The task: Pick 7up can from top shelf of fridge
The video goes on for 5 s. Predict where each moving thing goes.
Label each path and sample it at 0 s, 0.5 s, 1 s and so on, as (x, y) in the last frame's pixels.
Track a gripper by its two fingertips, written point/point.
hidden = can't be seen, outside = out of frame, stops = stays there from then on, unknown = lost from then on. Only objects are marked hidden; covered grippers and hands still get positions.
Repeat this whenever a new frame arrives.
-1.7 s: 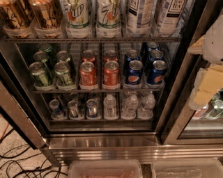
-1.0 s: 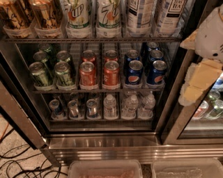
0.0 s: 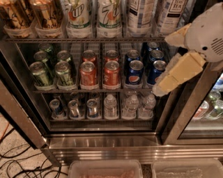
robot gripper with yellow fingers: (156, 93)/(166, 39) (149, 92)/(163, 39) (134, 90)/(155, 40) (120, 86)/(147, 39) (111, 81)/(144, 33) (106, 80)/(141, 31) (101, 81)/(136, 34) (89, 81)/(127, 33) (80, 80)/(120, 30) (71, 78)/(115, 31) (58, 74)/(106, 29)

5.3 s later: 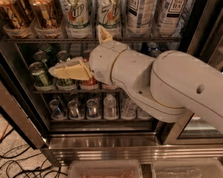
robot gripper with yellow fingers: (50, 71)/(99, 26) (55, 68)/(105, 25) (57, 64)/(109, 23) (57, 64)/(108, 26) (60, 64)/(111, 26) (62, 61)/(110, 26) (64, 54)/(101, 26) (70, 43)/(97, 22) (69, 38)/(95, 19) (66, 35)/(93, 17) (62, 33)/(92, 14)

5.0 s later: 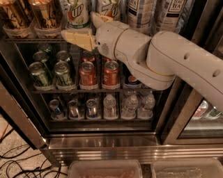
robot gripper with yellow fingers: (62, 33)/(92, 14) (62, 30)/(91, 11) (61, 29)/(90, 10) (61, 29)/(91, 10) (59, 30)/(91, 10) (57, 30)/(92, 11) (54, 25)/(91, 7) (53, 23)/(91, 7) (55, 22)/(90, 7) (58, 21)/(90, 8) (61, 20)/(90, 9)

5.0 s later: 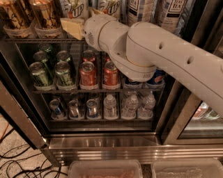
white 7up can: (77, 14) (75, 14) (75, 13) (74, 11) (74, 9) (75, 7) (76, 8) (77, 10) (79, 11) (80, 12) (68, 10)
robot gripper with yellow fingers: (61, 20)/(90, 9) (62, 19)/(88, 10) (62, 19)/(88, 10) (61, 16)/(87, 8) (61, 13)/(88, 4) (61, 11)/(89, 2) (62, 12)/(91, 1) (63, 14)/(92, 2) (65, 16)/(94, 3) (65, 17)/(95, 3) (53, 21)/(84, 1)

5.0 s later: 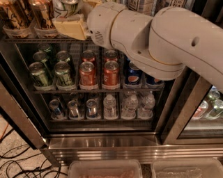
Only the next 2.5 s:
white 7up can: (68, 10) (70, 13) (75, 21) (77, 33) (85, 48) (92, 59)
robot gripper with yellow fingers: (53, 21)/(84, 1) (55, 25)/(84, 4) (60, 35)/(88, 15) (63, 49)/(90, 26) (72, 65)/(99, 39) (80, 76)/(106, 49)

